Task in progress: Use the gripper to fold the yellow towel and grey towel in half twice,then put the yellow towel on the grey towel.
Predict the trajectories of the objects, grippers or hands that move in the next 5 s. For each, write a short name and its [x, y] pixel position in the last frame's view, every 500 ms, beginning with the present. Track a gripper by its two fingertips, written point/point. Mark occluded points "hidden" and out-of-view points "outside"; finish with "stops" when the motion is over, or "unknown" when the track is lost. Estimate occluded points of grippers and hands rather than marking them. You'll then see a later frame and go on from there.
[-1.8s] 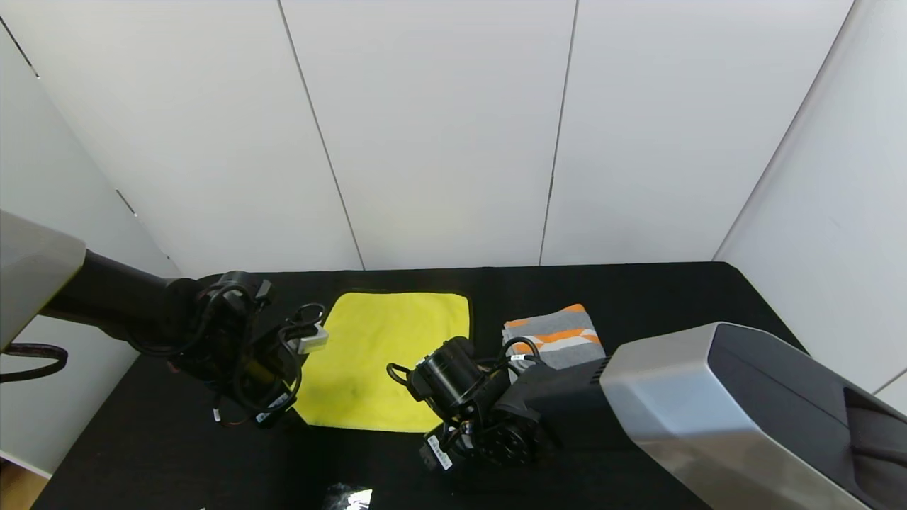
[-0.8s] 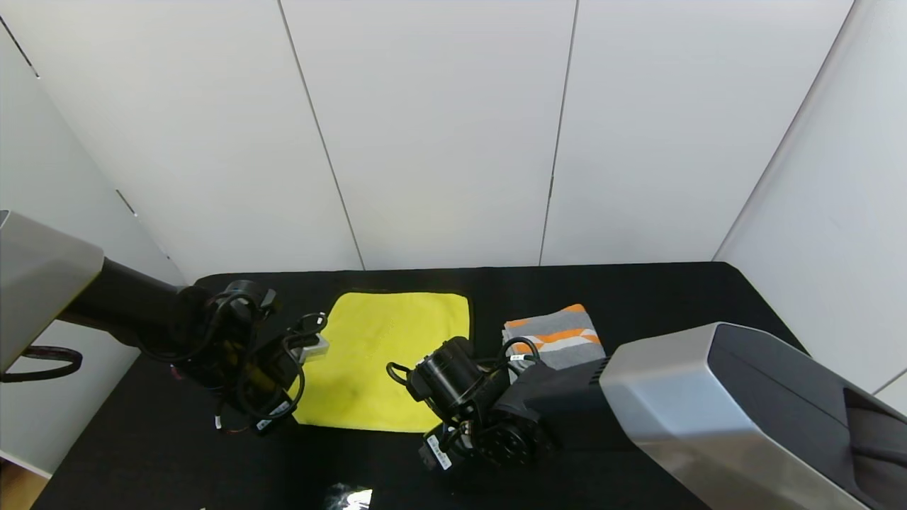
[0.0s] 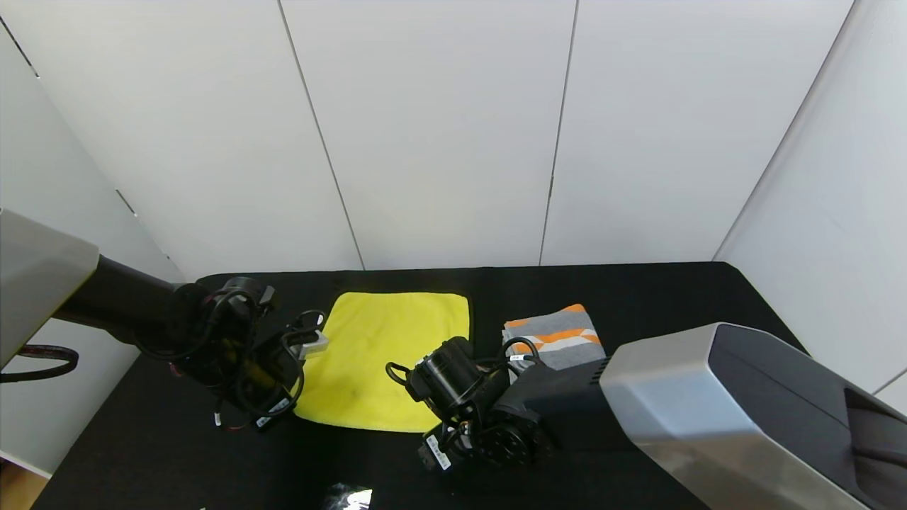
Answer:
yellow towel: [387, 363] [387, 363] [387, 363] [387, 363] [383, 377] [377, 406] [373, 417] [373, 409] [379, 395] [383, 391] [385, 388]
robot's left gripper: [285, 414]/[286, 416] [285, 411]/[286, 413] [284, 410]/[285, 412] [285, 412]/[287, 414] [271, 427]/[273, 429] [252, 457]/[254, 460] [237, 477]/[239, 480] [251, 444]/[253, 447] [263, 418]/[265, 420] [279, 399]/[281, 400] [291, 387]/[293, 388]
robot's right gripper: [432, 446]/[483, 407] [437, 441]/[478, 411] [456, 427]/[460, 425] [456, 425]/[460, 423] [457, 443]/[461, 440] [469, 480]/[473, 477] [465, 488]/[470, 485] [458, 452]/[463, 449] [465, 416]/[470, 414] [466, 398]/[471, 396] [469, 387]/[473, 385]

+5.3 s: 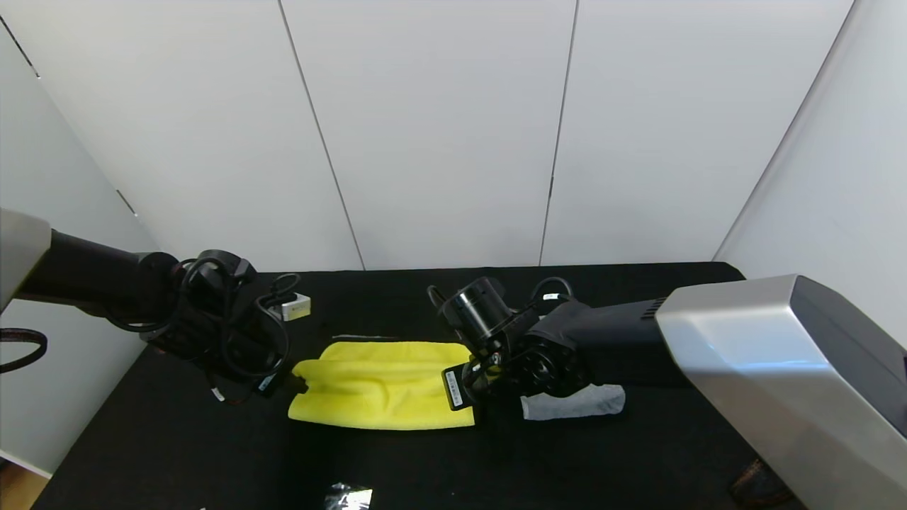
robot's left gripper: [291, 385]/[301, 391] [283, 380]/[310, 396] [276, 381]/[312, 397] [266, 387]/[310, 399] [265, 390]/[319, 395] [271, 387]/[327, 390] [274, 388]/[330, 390] [281, 387]/[330, 387] [304, 390]/[310, 390] [307, 389]/[310, 390] [284, 384]/[288, 384]
robot's right gripper: [461, 387]/[480, 381] [446, 394]/[488, 380] [439, 392]/[492, 376] [449, 374]/[507, 357] [478, 343]/[538, 327] [497, 331]/[554, 320] [508, 329]/[564, 318] stops

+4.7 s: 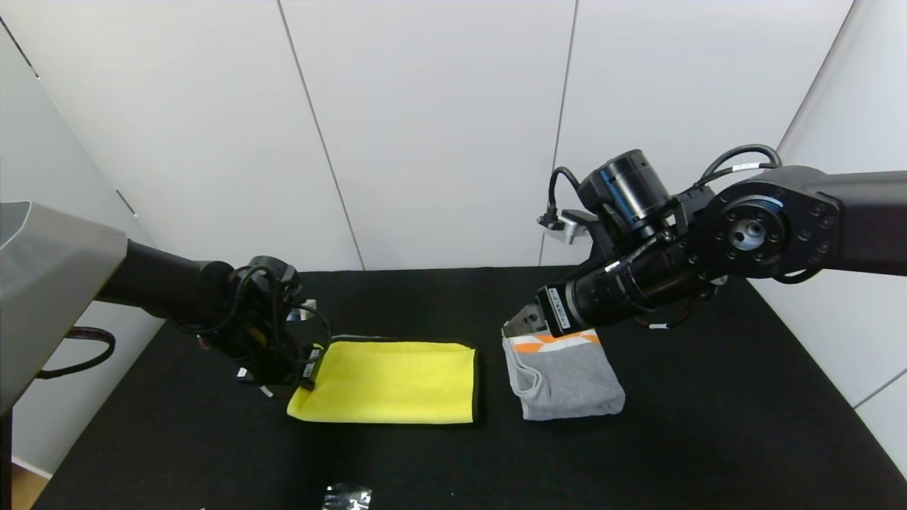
yellow towel: [385, 382] [360, 383] [334, 384] [334, 384] [342, 384] [353, 384] [362, 384] [368, 384] stops
robot's left gripper: [302, 388]/[306, 388] [276, 383]/[280, 383] [246, 381]/[250, 382] [259, 366]/[262, 367] [286, 358]/[289, 358] [318, 358]/[322, 359] [344, 365]/[347, 366] [360, 376]/[363, 378] [379, 393]/[382, 394] [379, 402]/[402, 408] [370, 393]/[417, 406]

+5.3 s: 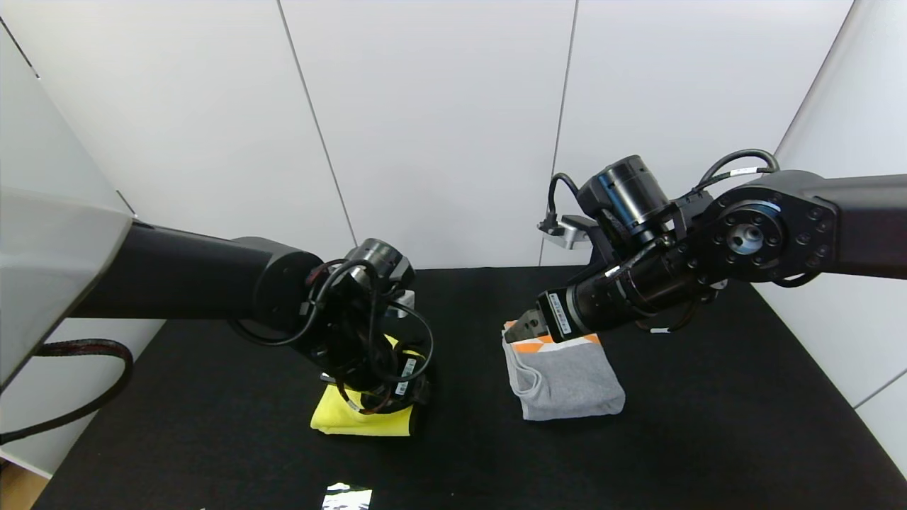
yellow towel: [374, 384] [374, 384] [374, 384] [374, 384] [374, 384] [374, 384] [375, 384] [376, 384] [376, 383] [381, 376] [399, 355]
robot's left gripper: [365, 384]/[419, 398] [343, 371]/[404, 384] [315, 368]/[377, 377] [301, 370]/[361, 372] [290, 382]/[345, 378] [301, 393]/[353, 388] [314, 400]/[364, 395] [325, 403]/[369, 398] [345, 400]/[352, 399] [347, 395]/[350, 394] [355, 379]/[359, 379]
robot's right gripper: [510, 339]/[566, 327] [519, 333]/[574, 324] [557, 329]/[598, 314] [586, 312]/[622, 299] [596, 307]/[632, 294] [598, 305]/[634, 293] [598, 305]/[634, 293] [597, 307]/[633, 294] [596, 309]/[632, 296] [597, 308]/[633, 295] [606, 299]/[642, 287]

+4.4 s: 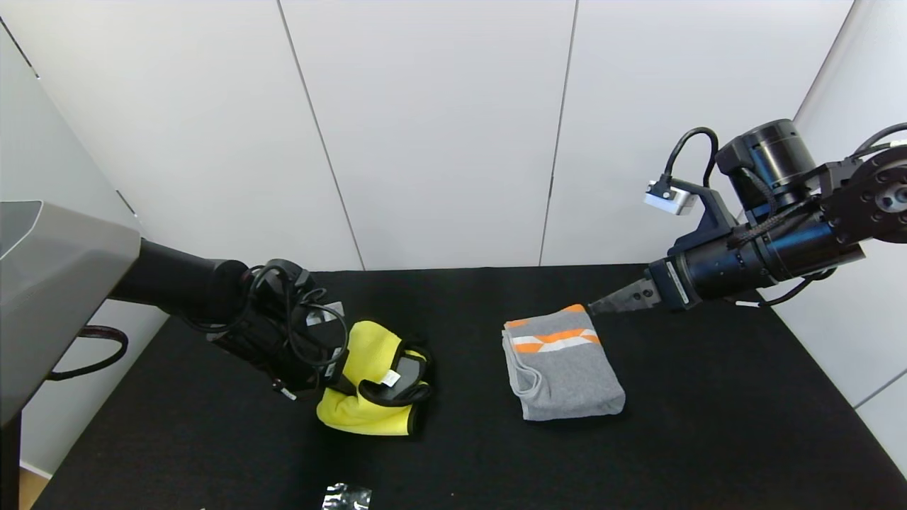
yellow towel: [377, 380] [395, 359] [413, 338] [441, 317] [487, 305] [531, 301] [572, 296] [595, 303] [602, 319] [608, 336] [598, 350]
robot's left gripper: [347, 396]/[350, 396] [352, 383]/[355, 383] [373, 358]/[376, 358] [414, 320]/[418, 319] [461, 307]/[465, 306] [502, 304]/[507, 304] [547, 294]/[551, 294] [584, 303]/[589, 303] [625, 315]/[629, 316] [611, 338]/[615, 339] [578, 346]/[582, 347]
robot's right gripper: [596, 308]/[632, 296] [604, 300]/[640, 289] [613, 293]/[649, 283] [622, 285]/[658, 276] [626, 281]/[662, 272] [628, 278]/[663, 270] [628, 278]/[663, 269] [630, 276]/[665, 268] [627, 280]/[662, 270] stops

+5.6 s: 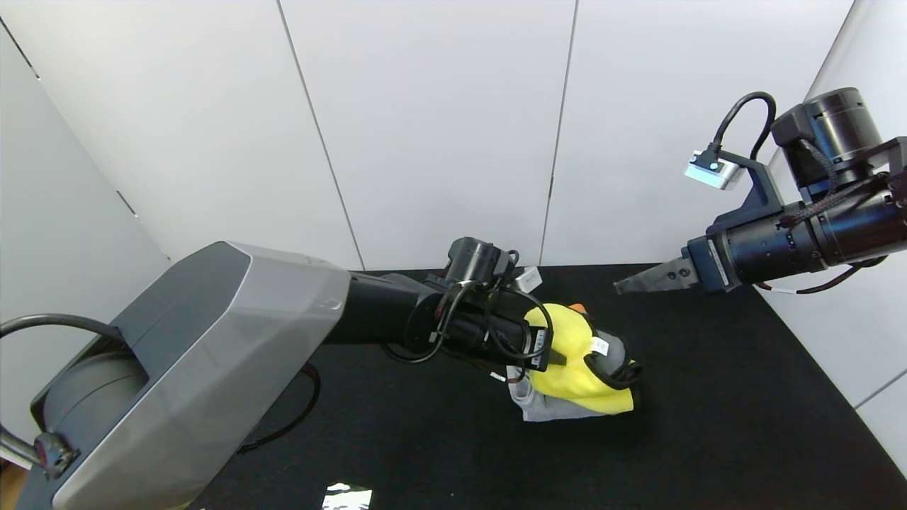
robot's left gripper: [558, 362]/[562, 362] [540, 362]/[571, 367] [510, 364]/[554, 371] [462, 349]/[514, 362] [425, 323]/[481, 337] [376, 315]/[435, 328] [334, 306]/[397, 319] [282, 328]/[349, 345] [200, 367]/[277, 388] [112, 422]/[198, 456] [27, 491]/outside
robot's right gripper: [623, 287]/[657, 277] [622, 287]/[657, 277] [622, 288]/[657, 278] [621, 289]/[656, 278] [620, 289]/[655, 279] [621, 292]/[661, 281] [633, 296]/[685, 288] [658, 310]/[720, 303] [724, 356]/[793, 346] [823, 435]/[895, 414] outside

